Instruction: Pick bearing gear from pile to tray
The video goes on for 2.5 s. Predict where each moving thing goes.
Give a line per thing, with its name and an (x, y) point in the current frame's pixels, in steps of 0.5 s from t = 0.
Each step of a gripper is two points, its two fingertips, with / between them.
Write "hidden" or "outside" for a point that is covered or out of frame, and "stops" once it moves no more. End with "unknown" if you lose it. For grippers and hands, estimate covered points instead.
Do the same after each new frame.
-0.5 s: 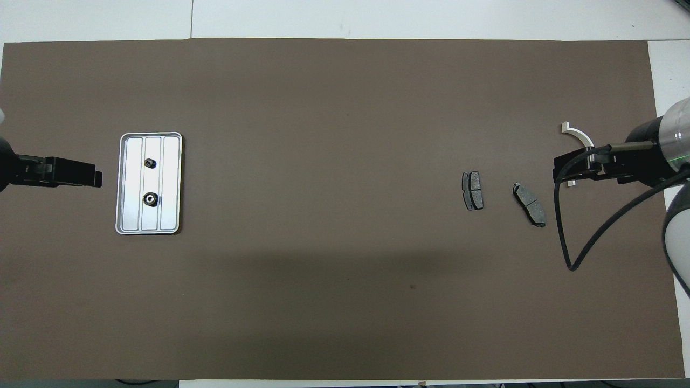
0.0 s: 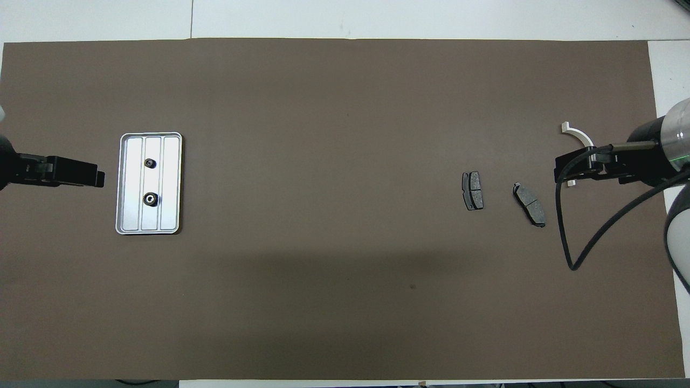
robot's left gripper: (97, 172)/(37, 171) (93, 173)/(33, 172) (85, 173)/(22, 171) (80, 174)/(16, 170) stops

